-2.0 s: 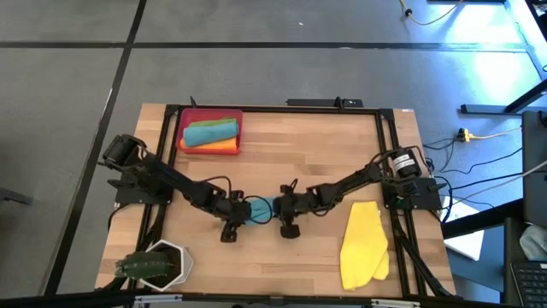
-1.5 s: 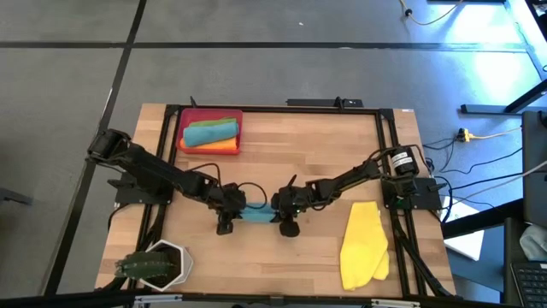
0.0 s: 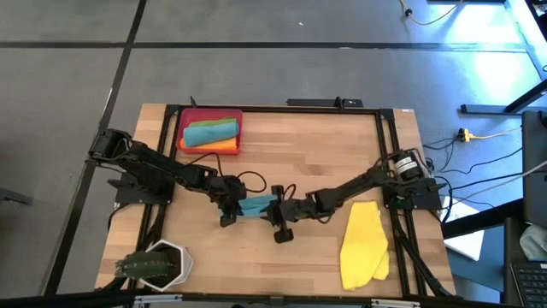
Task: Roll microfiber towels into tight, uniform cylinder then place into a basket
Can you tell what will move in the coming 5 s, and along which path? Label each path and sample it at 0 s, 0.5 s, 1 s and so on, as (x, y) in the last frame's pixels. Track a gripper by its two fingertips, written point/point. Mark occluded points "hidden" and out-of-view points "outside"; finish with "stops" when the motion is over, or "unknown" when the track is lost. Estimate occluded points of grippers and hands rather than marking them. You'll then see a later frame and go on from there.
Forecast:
robot's left gripper: (243, 215)/(243, 215) (244, 214)/(244, 214) (244, 213)/(244, 213) (245, 212)/(245, 212) (246, 209)/(246, 214) (245, 196)/(245, 205) (249, 206)/(248, 216) (252, 198)/(251, 210) (252, 197)/(250, 209) (252, 195)/(250, 207) (253, 200)/(251, 211)
robot's right gripper: (260, 218)/(260, 213) (258, 207)/(258, 205) (253, 212)/(253, 210) (254, 206)/(254, 204) (254, 203)/(255, 201) (255, 202)/(255, 200) (255, 201)/(255, 199) (255, 202)/(255, 200) (255, 202)/(255, 200) (255, 201)/(256, 199) (256, 195)/(257, 193)

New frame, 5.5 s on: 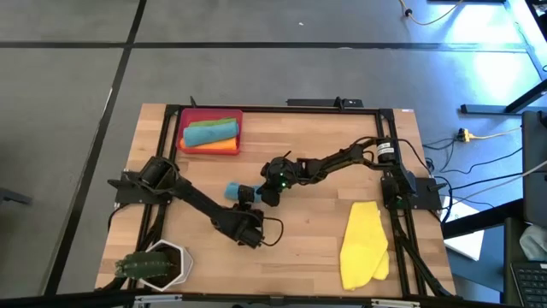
blue microfiber towel: (250, 193) (250, 193) (251, 192) (250, 188) (244, 175) (237, 162) (231, 151) (225, 146) (218, 142) (213, 139) (212, 141)
robot's left gripper: (251, 193)/(249, 204) (253, 194)/(252, 200) (254, 191)/(252, 200) (255, 190)/(254, 198) (254, 194)/(254, 194) (250, 190)/(250, 190) (228, 144)/(228, 144) (219, 116)/(219, 116) (216, 130)/(216, 130) (213, 139)/(213, 139) (214, 145)/(215, 148)
robot's right gripper: (258, 193)/(258, 192) (258, 195)/(259, 194) (259, 196)/(259, 195) (258, 196)/(259, 195) (259, 194)/(260, 193) (269, 185)/(270, 177) (278, 168)/(279, 159) (279, 170)/(279, 162) (279, 176)/(278, 167) stops

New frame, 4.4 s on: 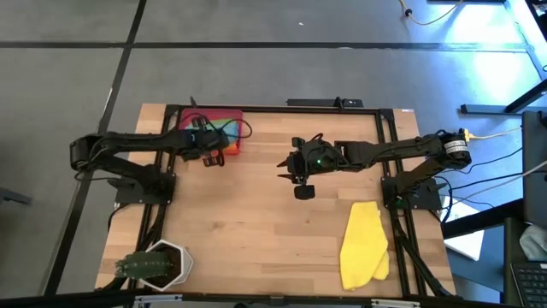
yellow microfiber towel: (364, 246) (364, 246) (364, 246) (364, 246) (364, 246) (364, 246) (364, 246) (356, 244) (342, 237) (327, 228) (315, 220)
robot's left gripper: (212, 136)/(212, 136) (215, 146)/(215, 147) (214, 137)/(217, 147) (224, 135)/(229, 145) (236, 172)/(237, 182) (251, 190)/(252, 200) (258, 199)/(259, 209) (258, 202)/(258, 212) (258, 202)/(258, 212) (257, 206)/(257, 216) (257, 207)/(257, 217)
robot's right gripper: (278, 177)/(278, 168) (277, 176)/(276, 167) (277, 176)/(276, 167) (283, 178)/(283, 170) (297, 205)/(295, 197) (318, 218)/(317, 211) (351, 231)/(352, 224) (364, 239)/(366, 232) (307, 211)/(308, 205) (304, 225)/(300, 220) (319, 204)/(321, 198)

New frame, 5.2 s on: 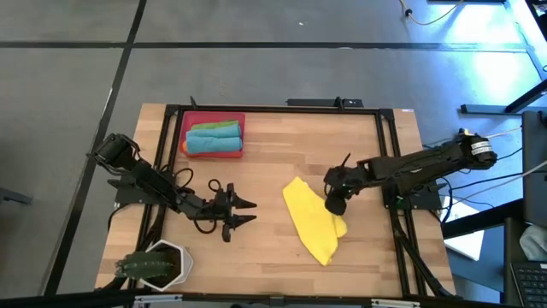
robot's left gripper: (257, 207)/(257, 217) (257, 207)/(257, 217) (259, 198)/(260, 208) (259, 197)/(260, 207) (259, 198)/(260, 207) (259, 198)/(260, 207) (261, 187)/(264, 196) (270, 185)/(271, 198) (273, 183)/(271, 194) (284, 194)/(281, 204) (280, 198)/(278, 205)
robot's right gripper: (325, 203)/(328, 198) (319, 212)/(319, 207) (308, 204)/(308, 204) (318, 194)/(320, 188) (308, 197)/(309, 191) (296, 190)/(296, 190) (283, 200)/(283, 200) (285, 207)/(285, 207) stops

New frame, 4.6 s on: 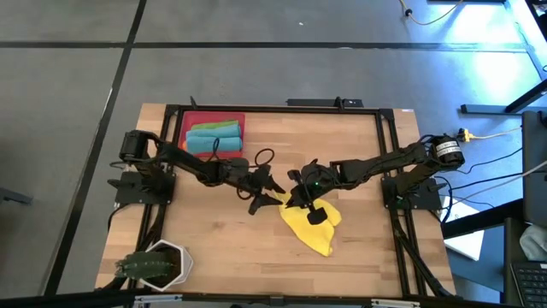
yellow microfiber towel: (309, 221) (309, 221) (309, 221) (305, 219) (281, 211) (272, 205) (270, 199) (268, 193) (268, 193) (268, 193) (274, 193)
robot's left gripper: (285, 194)/(283, 204) (280, 198)/(278, 205) (280, 199)/(279, 204) (274, 198)/(274, 198) (255, 180)/(255, 180) (254, 181)/(254, 181) (254, 169)/(254, 169) (254, 160)/(254, 160) stops
robot's right gripper: (286, 209)/(286, 208) (288, 208)/(288, 207) (289, 209)/(289, 207) (298, 228)/(293, 217) (305, 246)/(296, 234) (294, 239)/(289, 227) (273, 240)/(271, 228) (258, 236)/(258, 224) (253, 223)/(255, 213) (254, 220)/(254, 219) (280, 199)/(280, 199)

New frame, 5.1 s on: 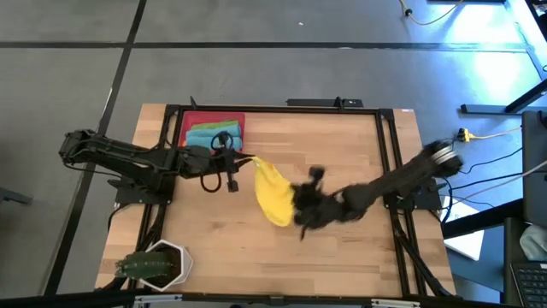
yellow microfiber towel: (275, 193) (291, 143) (293, 149) (290, 180) (290, 188) stops
robot's left gripper: (255, 158)/(255, 158) (254, 120)/(254, 120) (256, 129)/(256, 129) (252, 197)/(252, 197) (252, 232)/(252, 232) (260, 187)/(260, 187) (263, 175)/(263, 175) (264, 163)/(266, 169) (267, 179)/(269, 185) (270, 199)/(272, 205) (275, 197)/(277, 203)
robot's right gripper: (289, 188)/(289, 188) (330, 127)/(330, 127) (329, 142)/(329, 142) (325, 206)/(325, 206) (321, 244)/(321, 244) (326, 198)/(326, 198) (330, 180)/(330, 179) (329, 174)/(333, 169) (318, 181)/(323, 173) (309, 191)/(311, 184) (307, 196)/(309, 190)

